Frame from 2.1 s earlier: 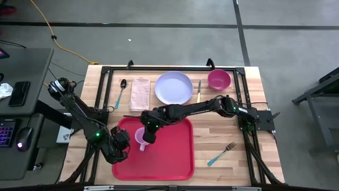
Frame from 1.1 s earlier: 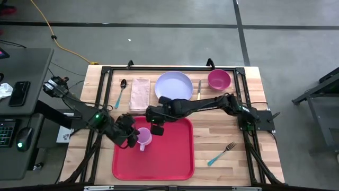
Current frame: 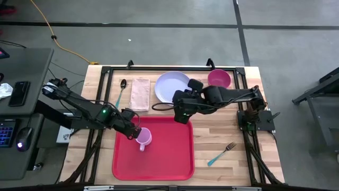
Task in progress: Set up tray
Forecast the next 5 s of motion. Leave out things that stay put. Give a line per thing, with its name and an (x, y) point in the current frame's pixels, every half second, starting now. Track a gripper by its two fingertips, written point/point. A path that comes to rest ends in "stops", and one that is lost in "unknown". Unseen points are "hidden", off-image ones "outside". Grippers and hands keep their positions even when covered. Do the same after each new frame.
lilac mug: (144, 137) (144, 137) (144, 137) (144, 137) (144, 137) (144, 137) (144, 137) (143, 137) (139, 136) (134, 134) (127, 130)
robot's left gripper: (134, 128)/(135, 129) (134, 130)/(136, 131) (134, 129)/(136, 131) (133, 130)/(139, 134) (133, 130)/(139, 134) (134, 131)/(138, 134) (134, 130)/(138, 132) (134, 131)/(138, 133) (132, 131)/(134, 132) (127, 129)/(129, 130) (121, 125)/(122, 126)

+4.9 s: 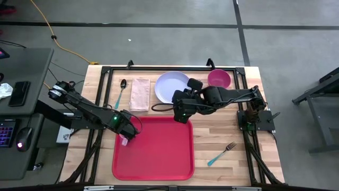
robot's left gripper: (121, 126)/(122, 127) (120, 122)/(122, 124) (121, 120)/(123, 122) (120, 119)/(122, 121) (120, 118)/(122, 121) (120, 119)/(122, 121) (125, 116)/(127, 119) (130, 111)/(132, 114) (136, 107)/(137, 110) (131, 104)/(132, 107) (126, 96)/(128, 99)
robot's right gripper: (178, 100)/(180, 96) (178, 100)/(179, 96) (178, 100)/(179, 96) (178, 100)/(179, 96) (178, 100)/(179, 96) (178, 100)/(179, 96) (178, 101)/(179, 97) (182, 100)/(184, 96) (185, 101)/(187, 97) (185, 98)/(187, 96) (191, 87)/(193, 85)

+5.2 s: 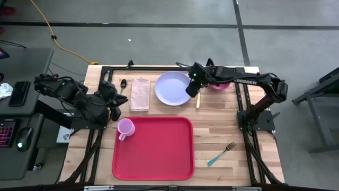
robot's left gripper: (127, 97)/(128, 99) (130, 102)/(131, 104) (130, 106)/(130, 109) (132, 110)/(132, 112) (133, 112)/(132, 114) (130, 111)/(130, 114) stops
robot's right gripper: (191, 84)/(193, 82) (189, 79)/(191, 77) (189, 77)/(191, 75) (187, 80)/(188, 78) (186, 79)/(188, 77) (188, 80)/(190, 78) (188, 80)/(190, 78) (188, 83)/(190, 81) (187, 80)/(189, 78) (191, 81)/(193, 79) (191, 81)/(193, 79)

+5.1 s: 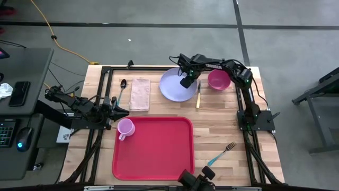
pale blue plate: (179, 84) (179, 84) (179, 84) (179, 84) (179, 84) (178, 85) (177, 85) (176, 85) (175, 85) (173, 92) (171, 109)
robot's right gripper: (191, 81)/(193, 79) (191, 75)/(193, 73) (193, 75)/(195, 73) (193, 78)/(195, 76) (192, 77)/(193, 76) (192, 76)/(193, 76) (192, 75)/(192, 75) (190, 75)/(190, 75) (189, 72)/(189, 72) (186, 79)/(186, 79) (181, 94)/(181, 94)

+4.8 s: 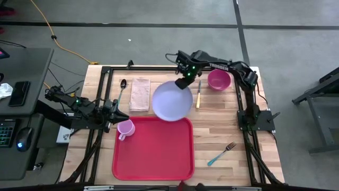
pale blue plate: (172, 101) (168, 121) (165, 137) (157, 143) (152, 143) (151, 145) stops
robot's left gripper: (129, 117)/(128, 119) (129, 118)/(128, 121) (128, 120)/(127, 122) (127, 124)/(126, 127) (125, 129)/(123, 131) (124, 130)/(122, 133) stops
robot's right gripper: (184, 88)/(184, 88) (178, 104)/(178, 104) (175, 119)/(175, 119) (167, 124)/(167, 124) (164, 123)/(164, 123) (165, 129)/(165, 129) (165, 131)/(165, 131) stops

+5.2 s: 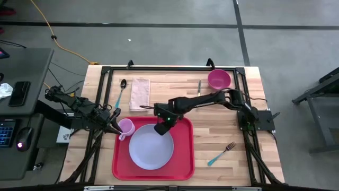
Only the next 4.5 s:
robot's right gripper: (164, 131)/(166, 130) (165, 117)/(167, 115) (180, 98)/(183, 96) (195, 82)/(197, 80) (209, 70)/(211, 68) (220, 65)/(222, 63) (220, 66)/(222, 64) (218, 66)/(220, 65) (217, 68)/(219, 66) (221, 80)/(223, 78)

